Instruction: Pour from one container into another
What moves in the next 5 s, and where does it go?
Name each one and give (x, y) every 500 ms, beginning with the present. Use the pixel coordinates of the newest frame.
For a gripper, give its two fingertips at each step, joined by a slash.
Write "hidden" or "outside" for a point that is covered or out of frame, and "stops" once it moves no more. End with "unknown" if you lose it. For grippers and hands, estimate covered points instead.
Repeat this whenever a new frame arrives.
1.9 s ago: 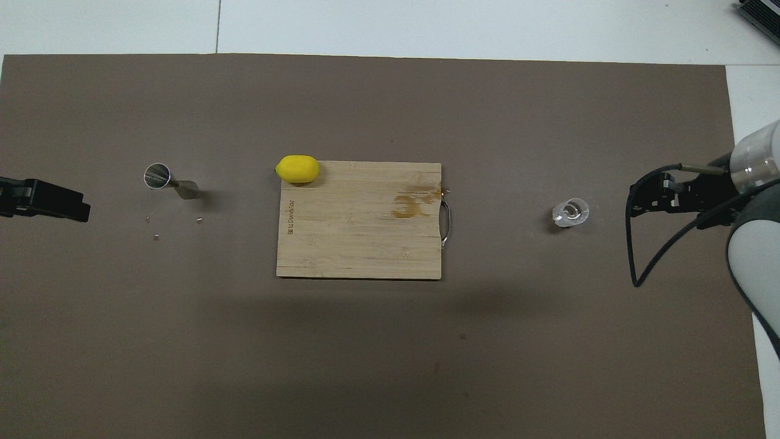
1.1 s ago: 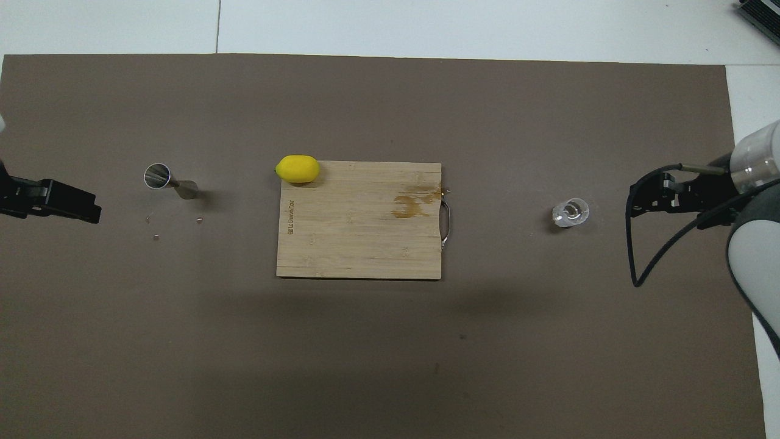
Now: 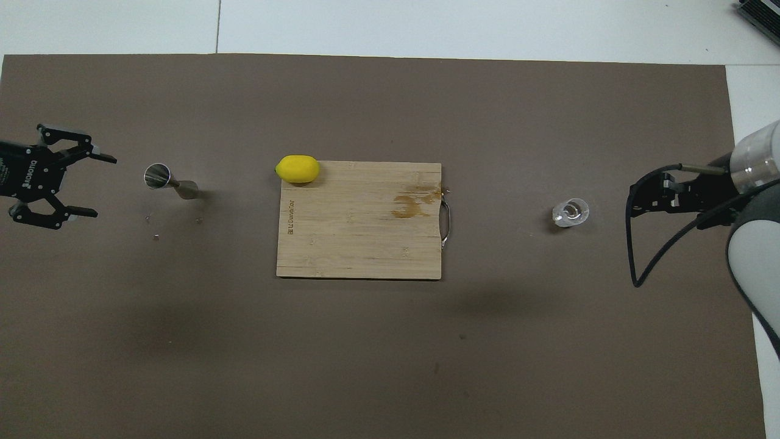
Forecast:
metal jigger: (169, 182) (169, 182) (169, 182) (169, 182) (169, 182) (169, 182) (172, 183) (191, 183) (260, 176) (323, 167) (387, 178)
robot's left gripper: (110, 161)/(92, 210) (123, 161)/(127, 210) (135, 162)/(147, 205) (139, 161)/(153, 202) (146, 161)/(158, 203) (153, 161)/(164, 200) (160, 167)/(167, 189) (175, 161)/(180, 185) (252, 152)/(254, 179) (352, 143)/(359, 170) (398, 158)/(410, 182)

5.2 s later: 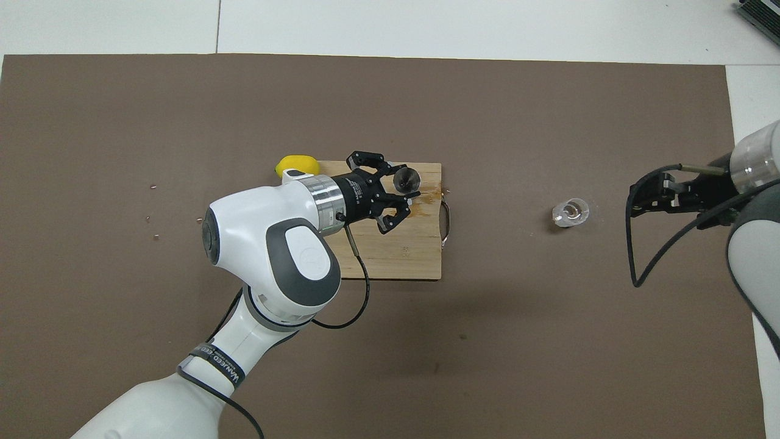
robot's left gripper: (402, 167)/(414, 190) (402, 176)/(414, 197) (399, 174)/(417, 207) (402, 165)/(425, 210) (333, 163)/(336, 217) (239, 152)/(224, 206) (172, 150)/(128, 182) (109, 181)/(45, 187) (75, 204)/(3, 203) (87, 208)/(16, 206) (84, 211)/(13, 209)
robot's right gripper: (698, 221)/(634, 210) (698, 221)/(634, 210) (700, 221)/(636, 210) (705, 232)/(641, 220) (700, 235)/(638, 212) (673, 221)/(624, 184) (635, 212)/(609, 167) (628, 213)/(609, 170) (622, 224)/(609, 183) (608, 227)/(595, 187) (589, 226)/(579, 186)

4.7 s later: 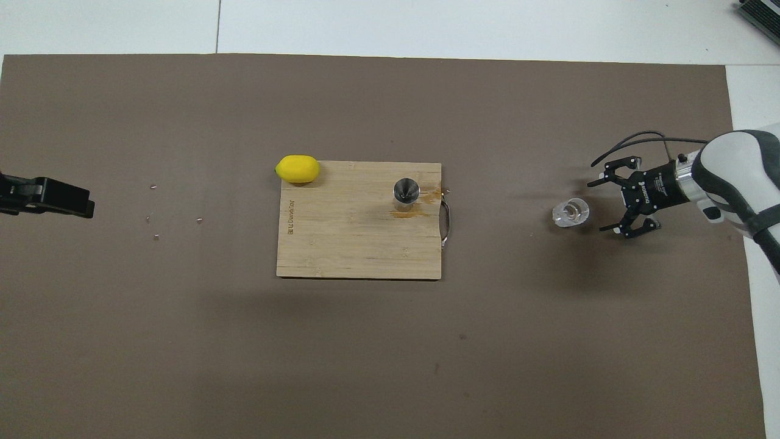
small clear glass: (570, 213) (570, 213) (570, 213) (570, 213) (570, 213) (568, 211) (561, 206) (530, 188) (495, 170) (456, 173) (434, 181)
robot's right gripper: (599, 227)/(588, 187) (583, 228)/(574, 189) (577, 232)/(567, 193) (572, 231)/(563, 192) (565, 229)/(557, 198) (562, 224)/(556, 203) (547, 214)/(542, 192) (509, 200)/(506, 177) (488, 187)/(487, 163) (452, 190)/(451, 165) (443, 198)/(439, 173)

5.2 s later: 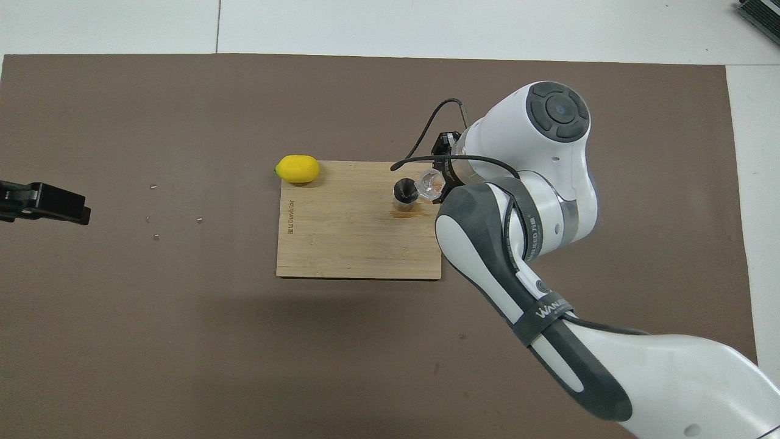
small clear glass: (430, 184) (433, 185) (432, 186) (424, 189) (424, 188) (420, 189) (420, 189) (430, 177) (429, 176) (467, 165) (507, 171)
robot's right gripper: (438, 199)/(433, 174) (443, 197)/(437, 172) (443, 195)/(436, 171) (440, 195)/(431, 171) (439, 194)/(430, 171) (439, 188)/(428, 165) (435, 191)/(426, 167) (440, 186)/(433, 161) (439, 185)/(433, 160) (465, 178)/(461, 154) (500, 188)/(497, 165)

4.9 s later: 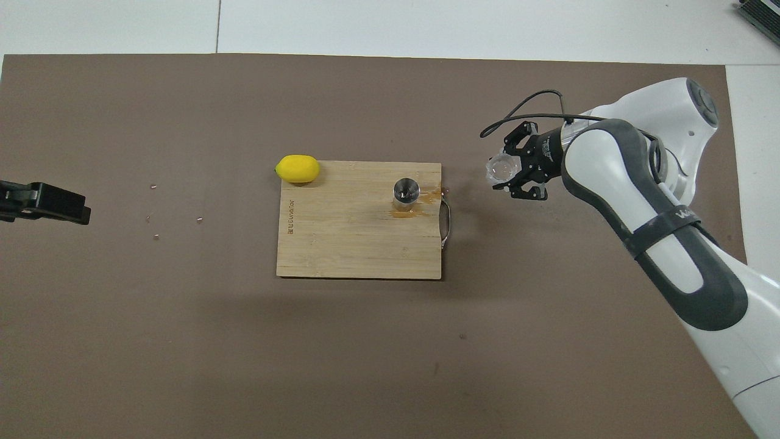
small clear glass: (503, 169) (535, 188) (556, 205) (572, 213) (577, 214) stops
robot's right gripper: (495, 186)/(492, 163) (527, 202)/(523, 180) (550, 219)/(545, 197) (566, 230)/(561, 208) (570, 232)/(564, 206) (596, 237)/(583, 197) (625, 242)/(601, 203) (589, 241)/(548, 215) (594, 226)/(547, 204) (678, 211)/(616, 199) (700, 209)/(633, 198)

